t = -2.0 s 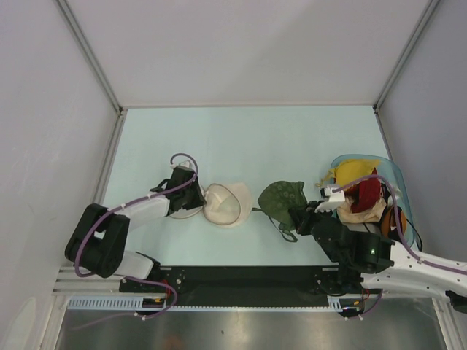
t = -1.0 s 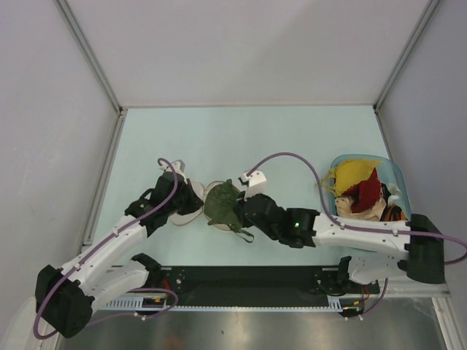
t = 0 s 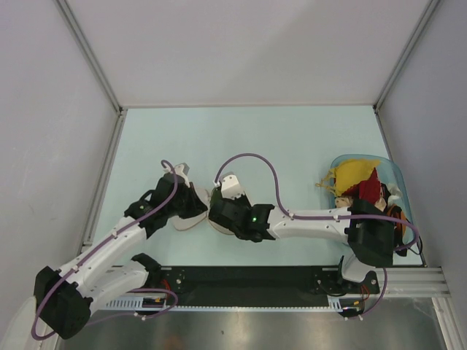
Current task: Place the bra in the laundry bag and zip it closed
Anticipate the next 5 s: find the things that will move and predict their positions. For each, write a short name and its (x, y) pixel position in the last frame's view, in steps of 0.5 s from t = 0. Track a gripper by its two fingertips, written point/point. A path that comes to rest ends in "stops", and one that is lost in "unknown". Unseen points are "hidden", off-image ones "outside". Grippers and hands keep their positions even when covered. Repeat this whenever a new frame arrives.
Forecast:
green lace bra: (222, 206) (224, 213) (227, 214) (228, 214) (229, 215) (238, 223) (247, 227) (253, 227) (255, 227) (241, 211) (238, 217)
robot's left gripper: (206, 208)/(206, 208) (207, 209)/(207, 209) (212, 209)/(212, 209) (212, 210)/(212, 210) (212, 210)/(212, 210) (211, 211)/(211, 211) (212, 212)/(212, 212) (214, 212)/(214, 212) (215, 214)/(215, 214) (216, 213)/(216, 213) (220, 211)/(220, 211)
robot's right gripper: (239, 204)/(240, 204) (232, 213)/(233, 213) (234, 205)/(234, 205) (225, 218)/(229, 216) (219, 219)/(238, 212) (232, 217)/(254, 211) (242, 227)/(264, 217) (255, 234)/(276, 225) (269, 232)/(269, 232) (251, 219)/(251, 219) (249, 232)/(249, 232)

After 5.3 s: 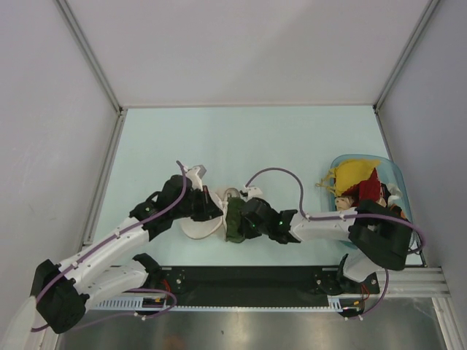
green lace bra: (237, 220) (247, 225) (251, 229) (246, 229) (242, 226) (241, 225) (239, 228) (235, 227) stops
round white mesh laundry bag: (214, 217) (221, 222) (226, 228) (222, 230) (218, 228) (217, 228) (217, 229) (218, 225) (218, 226) (216, 230) (223, 223)
robot's left gripper: (222, 213)/(222, 213) (223, 213)/(223, 213) (239, 218)/(239, 218) (237, 229)/(237, 229) (231, 221)/(231, 221) (230, 223)/(230, 223) (230, 223)/(230, 223) (226, 221)/(226, 221) (205, 208)/(214, 210) (235, 227)/(236, 227) (234, 222)/(234, 222)
robot's right gripper: (240, 229)/(240, 229) (245, 228)/(245, 228) (259, 241)/(259, 241) (240, 233)/(244, 231) (240, 232)/(259, 224) (258, 204)/(268, 202) (237, 215)/(248, 208) (241, 212)/(241, 212) (247, 219)/(247, 219) (246, 221)/(246, 221) (254, 221)/(254, 221)

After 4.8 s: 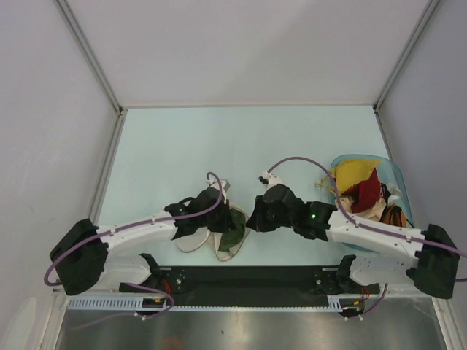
green lace bra: (233, 230) (237, 223) (239, 226) (240, 225) (241, 221) (243, 220) (244, 221) (245, 223) (244, 222) (236, 212) (233, 209)
round white mesh laundry bag: (215, 232) (232, 215) (234, 215) (236, 216) (240, 216) (241, 218) (242, 218) (241, 219) (239, 216) (223, 197) (227, 194)
robot's left gripper: (234, 226)/(234, 226) (232, 217)/(241, 217) (214, 217)/(228, 218) (209, 228)/(221, 226) (223, 207)/(223, 207) (213, 214)/(218, 214) (198, 224)/(213, 217) (200, 226)/(202, 204) (204, 212)/(204, 211) (187, 183)/(187, 183) (202, 185)/(202, 185)
robot's right gripper: (248, 224)/(248, 224) (257, 220)/(257, 220) (257, 221)/(257, 221) (257, 223)/(257, 223) (260, 221)/(260, 221) (268, 209)/(268, 209) (269, 211)/(269, 211) (268, 213)/(268, 213) (264, 217)/(264, 217) (265, 206)/(265, 206) (259, 196)/(259, 196)

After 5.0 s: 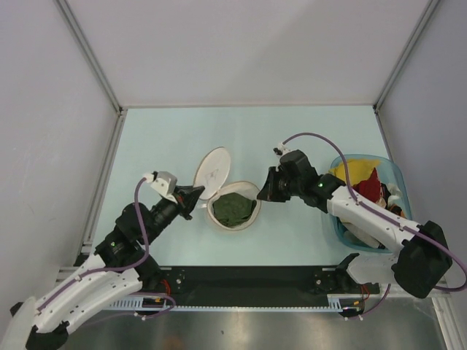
round white mesh laundry bag: (228, 194) (236, 197) (235, 198) (235, 198) (231, 195) (231, 206) (236, 213) (234, 216) stops
robot's left gripper: (203, 186)/(203, 186) (216, 182)/(216, 182) (217, 183)/(217, 183) (218, 184)/(218, 184) (208, 183)/(225, 203) (188, 195)/(207, 202) (196, 198)/(212, 199) (205, 226)/(218, 223) (212, 226)/(222, 225) (218, 226)/(219, 226) (219, 223)/(219, 223)
robot's right gripper: (258, 197)/(258, 197) (252, 196)/(268, 197) (246, 163)/(262, 175) (231, 150)/(243, 162) (244, 176)/(244, 176) (244, 203)/(250, 206) (246, 197)/(267, 192) (233, 192)/(248, 181) (232, 209)/(248, 196) (232, 210)/(244, 200) (228, 210)/(236, 204)

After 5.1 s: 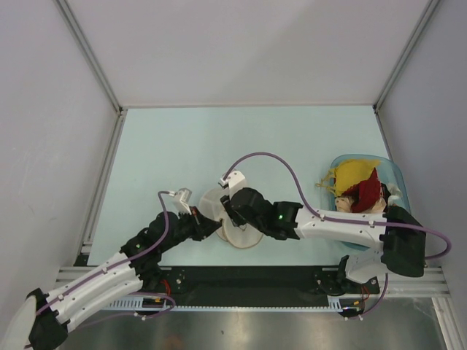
green lace bra: hidden hidden hidden hidden (229, 219) (226, 221) (219, 218) hidden hidden hidden hidden
round white mesh laundry bag: (232, 218) (232, 219) (232, 220) (232, 218) (234, 215) (229, 216) (217, 214) (214, 217) (215, 217) (216, 218) (221, 217)
robot's left gripper: (220, 223)/(220, 223) (221, 224)/(221, 224) (221, 224)/(221, 224) (216, 223)/(216, 223) (205, 208)/(222, 213) (225, 195)/(232, 199) (209, 203)/(209, 203) (213, 207)/(213, 207) stops
robot's right gripper: (228, 210)/(236, 204) (223, 209)/(230, 202) (226, 199)/(226, 199) (240, 187)/(240, 187) (242, 181)/(242, 181) (234, 183)/(234, 183) (259, 174)/(259, 174) (218, 196)/(230, 193) (213, 197)/(223, 193) (209, 189)/(218, 184) (212, 194)/(212, 194)

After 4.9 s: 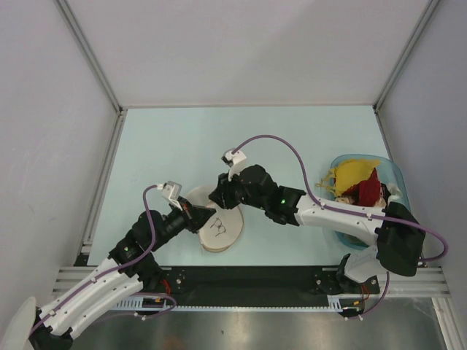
round white mesh laundry bag: (216, 218) (237, 212) (248, 202) (245, 207) (246, 211) (237, 210) (251, 209) (241, 210) (236, 213) (233, 213) (231, 208)
robot's left gripper: (214, 209)/(214, 209) (202, 206)/(208, 207) (216, 189)/(233, 200) (216, 202)/(216, 202) (215, 188)/(232, 199) (223, 201)/(223, 201) (212, 199)/(228, 209) (229, 197)/(229, 197) (219, 203)/(219, 203) (208, 196)/(223, 202) (215, 197)/(228, 208)
robot's right gripper: (210, 196)/(213, 194) (233, 179)/(233, 179) (226, 181)/(226, 181) (247, 176)/(247, 176) (237, 181)/(237, 181) (242, 174)/(242, 174) (238, 181)/(238, 181) (236, 181)/(236, 181) (251, 181)/(251, 181) (250, 176)/(270, 177) (260, 206)/(282, 204)

